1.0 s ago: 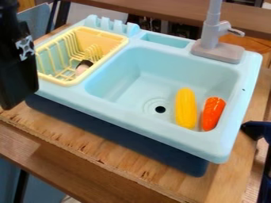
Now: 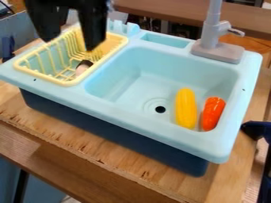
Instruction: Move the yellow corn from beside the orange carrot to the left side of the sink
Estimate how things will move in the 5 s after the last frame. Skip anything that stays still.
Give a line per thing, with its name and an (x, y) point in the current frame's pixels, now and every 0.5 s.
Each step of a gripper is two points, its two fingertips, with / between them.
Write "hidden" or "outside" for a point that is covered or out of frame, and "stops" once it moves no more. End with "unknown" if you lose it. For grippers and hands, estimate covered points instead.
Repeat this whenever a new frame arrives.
yellow toy corn: (186, 108) (186, 108) (186, 108) (186, 108) (183, 107) (172, 101) (156, 90) (141, 86) (127, 83) (130, 88) (133, 93)
black robot gripper: (48, 41)/(91, 50) (99, 54)/(140, 58) (130, 78)/(168, 80) (153, 100)/(190, 100) (160, 110)/(192, 111) (161, 108)/(183, 109) (143, 93)/(165, 96) (128, 88)/(148, 92) (113, 83)/(131, 87) (110, 73)/(134, 80) (107, 63)/(138, 72)

